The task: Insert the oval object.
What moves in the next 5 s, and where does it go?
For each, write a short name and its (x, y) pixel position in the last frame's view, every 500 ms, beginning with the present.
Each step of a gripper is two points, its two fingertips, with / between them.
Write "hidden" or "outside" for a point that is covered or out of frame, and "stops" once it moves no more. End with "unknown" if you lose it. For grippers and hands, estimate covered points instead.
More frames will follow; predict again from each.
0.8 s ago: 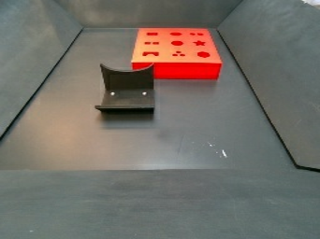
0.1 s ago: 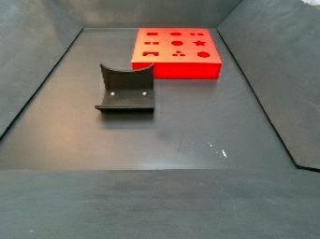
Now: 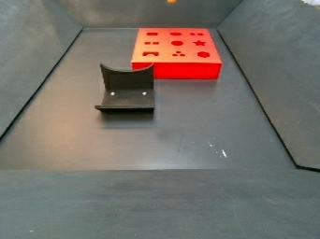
yellow oval peg: (171, 1) (173, 6) (175, 9) (177, 16) (177, 17) (176, 16) (176, 16) (176, 16) (176, 20) (175, 28) (175, 33)
robot gripper: outside outside outside (181, 12)/(177, 9) (179, 13)/(177, 10) (177, 12)/(177, 9) (177, 11)/(176, 8) (178, 12)/(176, 9) (178, 17)/(176, 14) (176, 25)/(175, 22) (176, 31)/(175, 28)

